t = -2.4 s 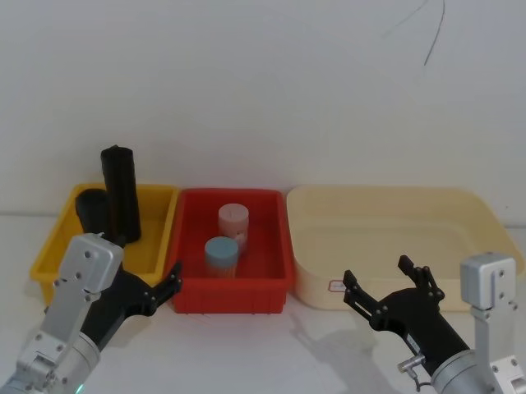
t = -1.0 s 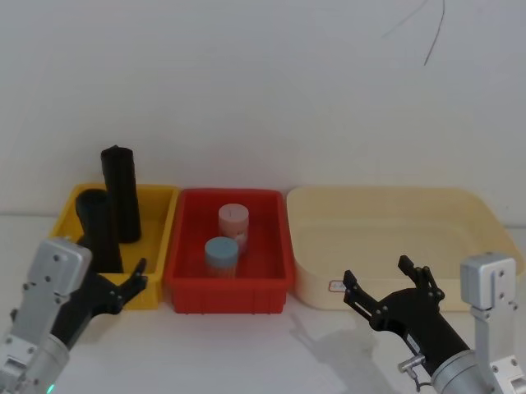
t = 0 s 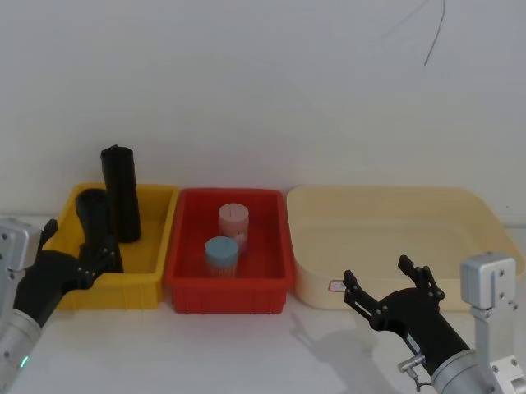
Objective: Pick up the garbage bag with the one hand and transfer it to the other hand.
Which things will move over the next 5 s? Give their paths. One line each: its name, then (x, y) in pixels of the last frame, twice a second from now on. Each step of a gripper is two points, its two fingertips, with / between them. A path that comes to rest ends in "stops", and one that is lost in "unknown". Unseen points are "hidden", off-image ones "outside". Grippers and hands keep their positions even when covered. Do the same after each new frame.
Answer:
black garbage bag roll: (99, 237) (99, 237) (99, 237) (99, 237) (105, 235) (108, 213) (125, 170) (168, 146) (224, 158) (268, 191) (271, 199)
robot's left gripper: (56, 221)/(111, 238) (62, 214)/(115, 229) (64, 206)/(115, 220) (72, 200)/(121, 215) (98, 200)/(127, 209) (102, 176)/(126, 185) (117, 126)/(141, 136) (166, 100)/(189, 113) (223, 113)/(244, 128) (281, 157)/(297, 174) (290, 171)/(306, 188)

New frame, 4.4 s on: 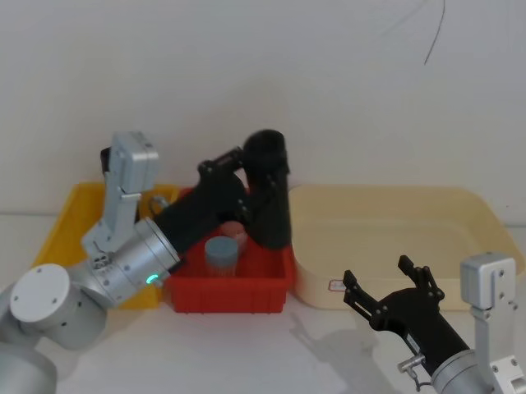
black garbage bag roll: (267, 190) (271, 198) (274, 205) (275, 210) (274, 209) (274, 209) (270, 209) (268, 209) (269, 209) (272, 209) (276, 206)
robot's left gripper: (271, 147)/(289, 164) (292, 172)/(308, 189) (281, 169)/(298, 185) (277, 167)/(294, 183) stops
robot's right gripper: (346, 277)/(398, 261) (346, 277)/(398, 261) (346, 277)/(398, 261) (322, 273)/(373, 249) (283, 266)/(333, 234) (270, 250)/(318, 217) (246, 247)/(292, 212) (230, 246)/(273, 211) (236, 239)/(279, 206) (247, 229)/(275, 209) (252, 225)/(274, 210)

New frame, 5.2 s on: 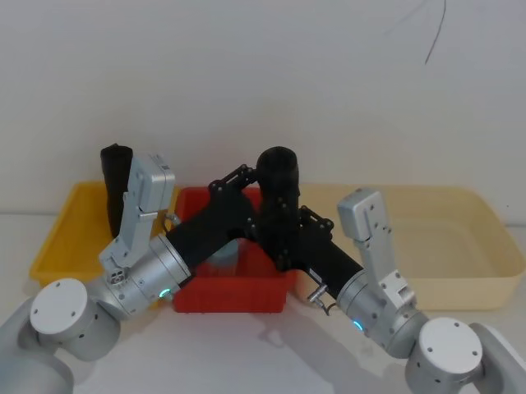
black garbage bag roll: (278, 204) (323, 186) (380, 170) (441, 179) (475, 231) (468, 231) (471, 233) stops
robot's left gripper: (272, 162)/(297, 185) (265, 157)/(303, 193) (265, 157)/(303, 193) (265, 157)/(303, 193) (265, 157)/(303, 193) (262, 156)/(301, 192) (218, 137)/(262, 171) (132, 105)/(184, 139) (102, 98)/(158, 135) (97, 98)/(153, 137) (96, 97)/(152, 137)
robot's right gripper: (256, 221)/(279, 206) (294, 202)/(317, 190) (356, 184)/(380, 175) (427, 184)/(457, 177) (446, 181)/(497, 165) (421, 150)/(473, 125) (363, 156)/(410, 125) (314, 172)/(357, 139) (278, 194)/(317, 162) (227, 235)/(263, 202) (202, 251)/(237, 218)

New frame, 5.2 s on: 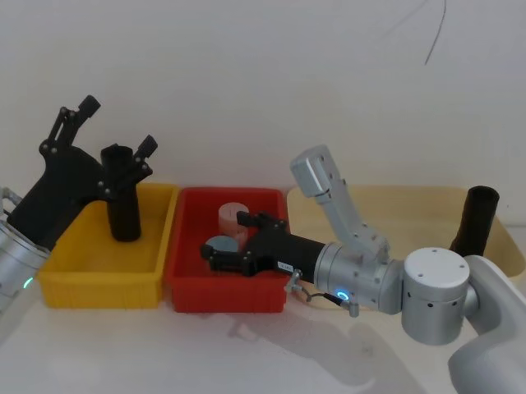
blue-lidded toothpick jar: (222, 262) (222, 262) (222, 262) (222, 262) (222, 262) (222, 262) (222, 258) (224, 232) (248, 193) (307, 187) (372, 216)
robot's right gripper: (200, 251)/(236, 219) (201, 257)/(236, 223) (206, 259)/(239, 226) (207, 253)/(239, 222) (199, 253)/(232, 224) (198, 259)/(231, 231) (204, 256)/(227, 236) (201, 228)/(223, 210) (228, 172)/(253, 154) (292, 167)/(319, 151) (356, 205)/(385, 192)

